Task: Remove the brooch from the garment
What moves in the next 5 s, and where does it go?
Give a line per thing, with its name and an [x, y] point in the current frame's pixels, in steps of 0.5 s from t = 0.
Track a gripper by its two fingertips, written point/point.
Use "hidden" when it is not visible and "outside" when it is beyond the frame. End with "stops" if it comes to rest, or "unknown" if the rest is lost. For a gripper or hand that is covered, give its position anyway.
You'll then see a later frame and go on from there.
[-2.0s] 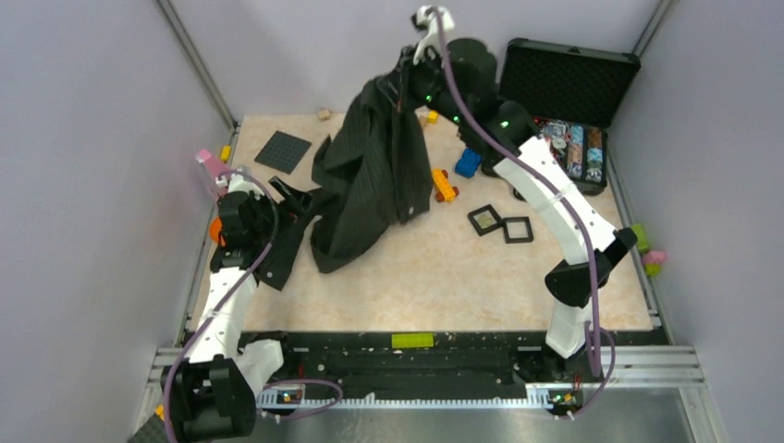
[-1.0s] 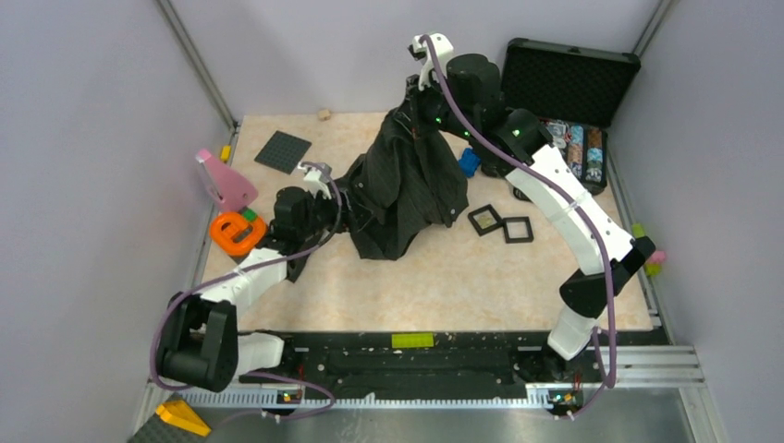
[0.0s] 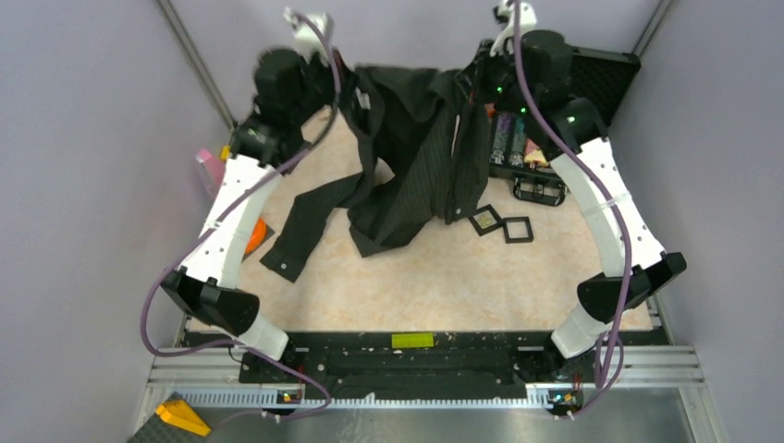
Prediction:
dark pinstriped shirt: [404, 163] [393, 125] [451, 122] [452, 137] [414, 183] [368, 223] [358, 212] [387, 155] [383, 221] [382, 244] [382, 245]
robot's left gripper: [361, 77]/[361, 77] [294, 47]/[294, 47] [338, 116]/[338, 116] [322, 74]/[322, 74] [342, 72]/[342, 72] [376, 67]/[376, 67] [374, 64]/[374, 64] outside [322, 146]/[322, 146] [261, 193]/[291, 178] [290, 229]/[317, 214]
robot's right gripper: [454, 76]/[456, 76] [474, 26]/[475, 25] outside outside [442, 147]/[442, 147] [274, 256]/[274, 255] [282, 241]/[283, 240] [360, 128]/[361, 127] [321, 266]/[321, 265] [339, 301]/[349, 287] [391, 266]/[417, 253]

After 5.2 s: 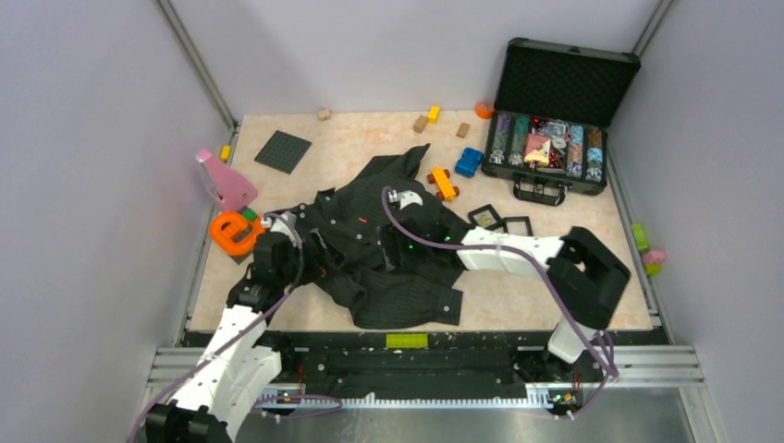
dark pinstriped shirt: [382, 245] [382, 239] [398, 225] [408, 223] [411, 226] [413, 228] [416, 232] [420, 237] [423, 241] stops
red and gold leaf brooch: hidden [331, 264] [365, 250] [377, 251] [381, 255] hidden hidden [396, 270] [397, 277] [395, 281] [390, 285]
yellow toy car: [443, 185] [443, 181] [450, 173] stops
robot's left gripper: [319, 268]/[344, 256] [306, 275]/[306, 275] [290, 288]/[312, 267] [310, 249]/[336, 233] [317, 243]/[339, 231] [334, 240]/[363, 237] [346, 257]/[371, 254] [365, 266]/[379, 265] [370, 277]/[372, 277] [366, 283]/[370, 283] [372, 291]/[375, 291]
robot's right gripper: [383, 260]/[410, 250] [406, 234]/[407, 234] [412, 205]/[435, 203] [398, 276]/[401, 274] [422, 318]/[426, 315] [383, 269]/[407, 259] [400, 285]/[402, 285] [416, 291]/[426, 291] [388, 259]/[399, 258] [389, 274]/[407, 273] [387, 282]/[395, 283]

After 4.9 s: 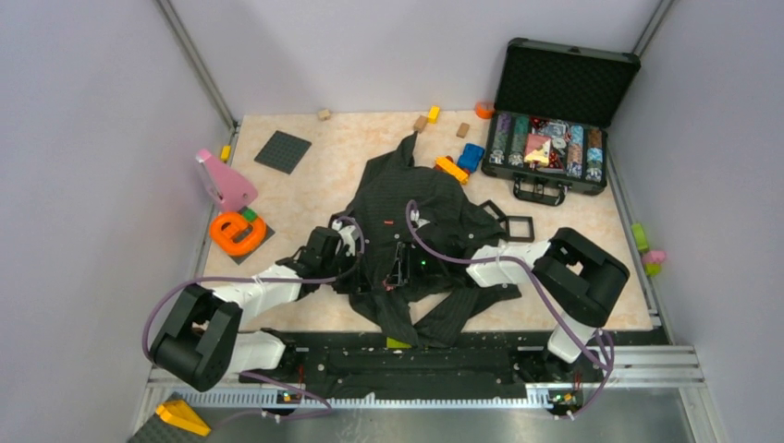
red and gold leaf brooch: [390, 285] [395, 276] [406, 251] [411, 249] [409, 250] [410, 253] [413, 252] [413, 249] [424, 258] stops
robot's left gripper: [371, 290]/[373, 290] [380, 289]/[382, 289] [364, 274]/[380, 276] [364, 247]/[380, 262] [390, 250]/[399, 275] [409, 253]/[412, 265] [413, 255]/[413, 255] [409, 250]/[409, 250] [420, 259]/[420, 259] [421, 262]/[421, 262] [411, 245]/[422, 283]
robot's right gripper: [387, 282]/[397, 282] [387, 281]/[388, 281] [404, 250]/[405, 250] [414, 247]/[415, 248] [411, 249]/[411, 250] [411, 252]/[412, 253] [412, 244]/[417, 259] [433, 241]/[446, 241] [439, 263]/[441, 249] [427, 268]/[427, 260] [426, 258]/[426, 257]

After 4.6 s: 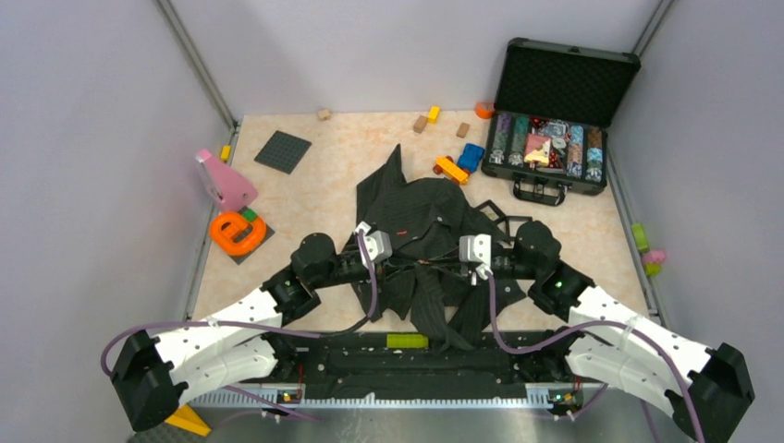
robot's left gripper: [421, 263]/[421, 263] [407, 252]/[420, 289] [412, 259]/[420, 278] [414, 268]/[414, 268] [401, 243]/[401, 243] [401, 223]/[419, 260] [419, 231]/[432, 269] [431, 250]/[432, 259] [430, 255]/[431, 256] stops
robot's right gripper: [426, 265]/[426, 261] [426, 255]/[426, 253] [425, 252]/[425, 251] [426, 250]/[426, 249] [434, 248]/[434, 246] [433, 237]/[433, 236] [432, 248]/[432, 247] [427, 253]/[428, 252] [429, 254]/[432, 235] [441, 265]/[446, 250] [430, 252]/[434, 241]

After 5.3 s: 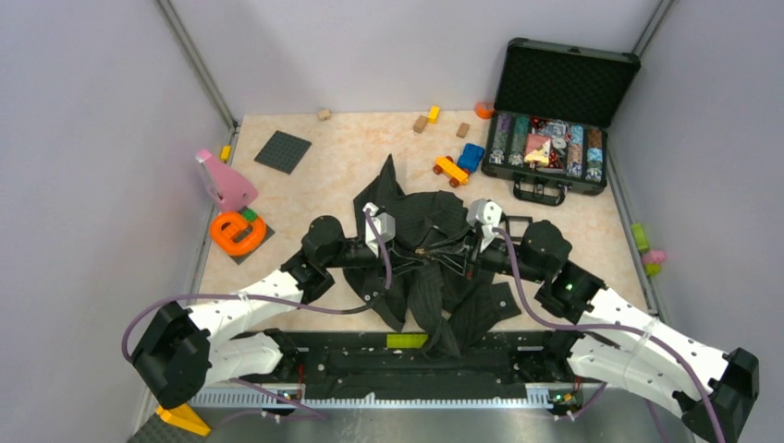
robot's left gripper: [431, 260]/[431, 261] [428, 252]/[429, 265] [423, 248]/[425, 268] [423, 247]/[425, 260] [423, 250]/[425, 260] [418, 240]/[423, 263] [424, 244]/[428, 264] [426, 250]/[427, 255] [425, 248]/[427, 260] [416, 242]/[424, 270] [414, 247]/[421, 259]

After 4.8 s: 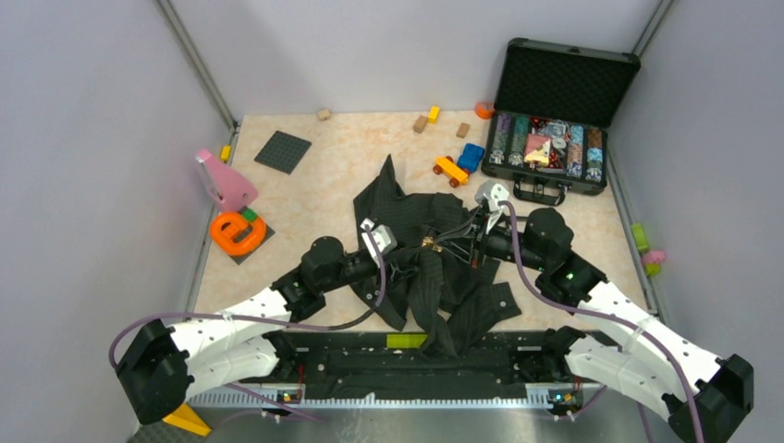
red and gold leaf brooch: [431, 245] [433, 242] [435, 240] [433, 246] [430, 257] [429, 260] [428, 260] [428, 261] [425, 245] [418, 217] [397, 191]
robot's left gripper: [408, 246]/[419, 268] [428, 257]/[428, 257] [425, 254]/[425, 255] [410, 228]/[425, 259] [422, 245]/[424, 256] [427, 252]/[428, 261] [426, 256]/[426, 260] [426, 256]/[426, 259] [425, 256]/[425, 256] [411, 221]/[411, 221] [393, 190]/[393, 190]
robot's right gripper: [436, 238]/[437, 237] [434, 241]/[435, 240] [439, 235]/[439, 234] [431, 242]/[431, 241] [429, 251]/[429, 250] [426, 252]/[426, 251] [424, 256]/[424, 255] [425, 256]/[425, 255] [423, 256]/[423, 239] [432, 255]/[447, 226] [426, 211]/[435, 198]

